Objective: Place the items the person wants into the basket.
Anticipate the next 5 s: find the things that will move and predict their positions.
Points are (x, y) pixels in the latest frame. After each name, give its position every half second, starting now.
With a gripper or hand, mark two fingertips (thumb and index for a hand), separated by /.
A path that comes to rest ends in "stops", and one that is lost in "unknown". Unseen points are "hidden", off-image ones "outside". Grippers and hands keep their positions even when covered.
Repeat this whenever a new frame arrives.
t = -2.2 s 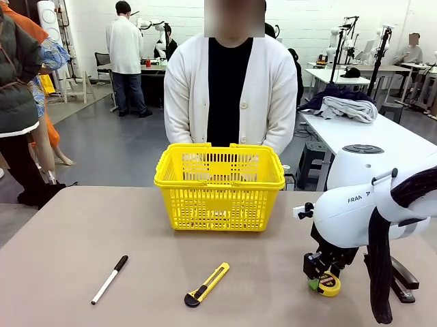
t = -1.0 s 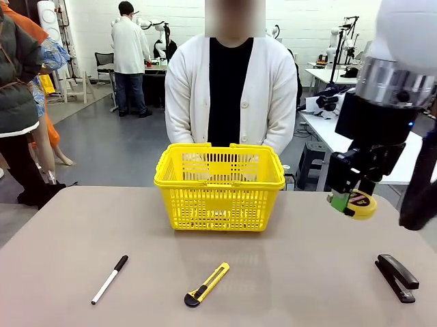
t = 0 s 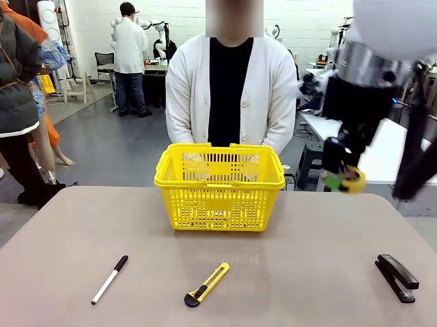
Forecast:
yellow tape measure: (349, 179) (265, 129) (221, 146) (221, 157) (221, 169) (221, 181) (220, 189) (220, 198) (219, 202) (218, 209) (218, 209)
robot's right gripper: (347, 169)/(330, 183) (262, 126)/(255, 137) (222, 142)/(218, 154) (221, 145)/(217, 156) (224, 152)/(221, 163) (223, 174)/(223, 184) (223, 192)/(223, 201) (222, 186)/(222, 198) (222, 186)/(222, 199) (224, 172)/(223, 184) (267, 141)/(259, 156)

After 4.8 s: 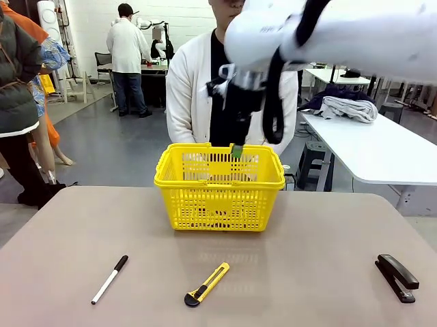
robot's right gripper: (242, 144)/(237, 158) (307, 163)/(297, 180) (329, 186)/(317, 205) (327, 181)/(315, 201) (342, 176)/(333, 194) outside outside outside outside outside outside

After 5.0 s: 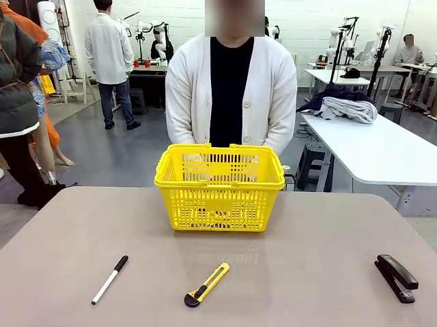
person's hand: outside outside (355, 215)/(381, 236) (363, 219)/(392, 246) (357, 218)/(386, 243) (354, 217)/(382, 240) (351, 216)/(378, 239) (350, 215)/(376, 238) (348, 213)/(372, 236) (336, 208)/(356, 228) (286, 191)/(294, 204)
robot's right gripper: outside outside outside outside outside outside outside/(429, 208) outside/(411, 234) (427, 236)/(400, 242) (415, 245)/(389, 252) (413, 247)/(387, 254)

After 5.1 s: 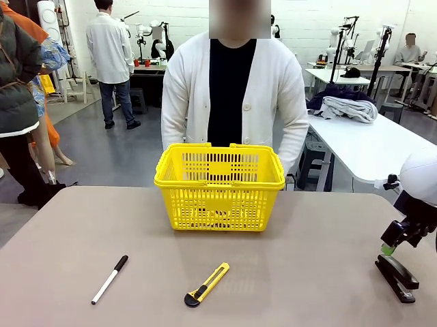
black stapler: (397, 278) (397, 278) (397, 278) (397, 278) (399, 278) (401, 275) (401, 238) (401, 201) (381, 171) (347, 146) (268, 138)
robot's right gripper: (413, 247)/(387, 254) (415, 255)/(385, 258) (416, 265)/(384, 268) (405, 279)/(390, 280) (400, 280)/(397, 280) (403, 276)/(395, 277) (416, 222)/(403, 223) (405, 187)/(391, 188) (406, 186)/(393, 187) (361, 150)/(352, 154) (269, 138)/(266, 143)

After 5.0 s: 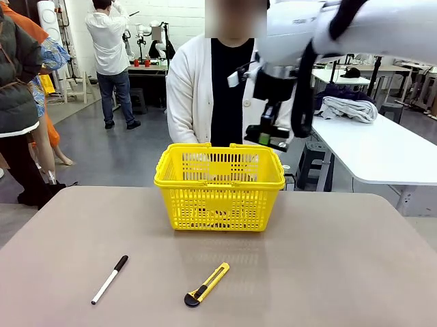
black stapler: (268, 138) (246, 146) (245, 149) (240, 157) (232, 169) (231, 176) (234, 186) (233, 195) (232, 198) (234, 205) (234, 205)
robot's right gripper: (269, 138)/(266, 143) (246, 150)/(243, 155) (245, 154)/(242, 159) (244, 154)/(242, 159) (229, 174)/(229, 179) (231, 176)/(231, 181) (233, 187)/(233, 191) (232, 192)/(232, 197) (230, 189)/(231, 197) (229, 185)/(230, 196) (233, 167)/(232, 179)

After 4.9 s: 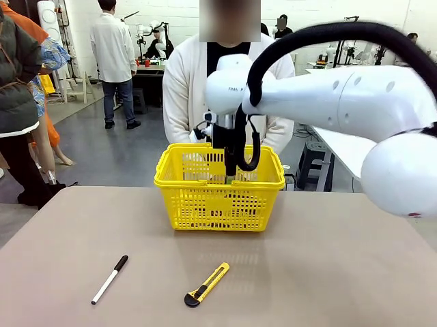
robot's right gripper: (230, 175)/(230, 187) (279, 150)/(270, 167) (338, 180)/(322, 199) (345, 184)/(327, 201) (343, 184)/(325, 201) (394, 159)/(383, 175) outside outside outside outside outside

